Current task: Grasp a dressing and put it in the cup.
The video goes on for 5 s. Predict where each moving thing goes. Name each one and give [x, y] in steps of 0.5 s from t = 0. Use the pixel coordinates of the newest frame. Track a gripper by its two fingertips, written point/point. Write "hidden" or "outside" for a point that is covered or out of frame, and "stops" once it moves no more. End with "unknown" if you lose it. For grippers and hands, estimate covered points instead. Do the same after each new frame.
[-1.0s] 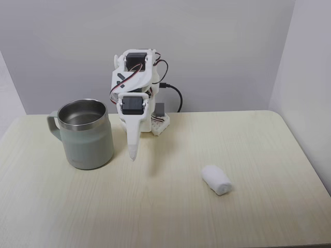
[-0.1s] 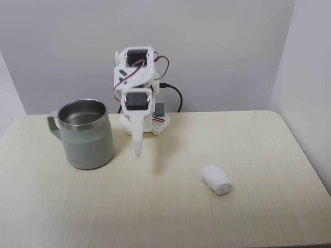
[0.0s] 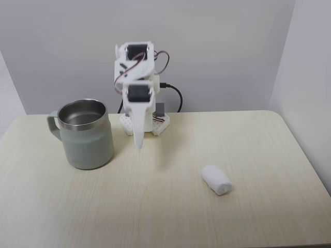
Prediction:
white gauze roll: [216, 180] [216, 180] [216, 180] [216, 180] [217, 180] [196, 149] [169, 110] [142, 71] [79, 71] [72, 100] [76, 118]
white robot gripper: [140, 146]/[139, 148] [159, 125]/[168, 124] [188, 140]/[215, 139] [205, 171]/[232, 167] [208, 184]/[233, 181] [189, 155]/[206, 153] [166, 116]/[173, 116] [143, 78]/[140, 79] [83, 73]/[73, 78] [76, 102]/[66, 106] [74, 106]/[55, 107]

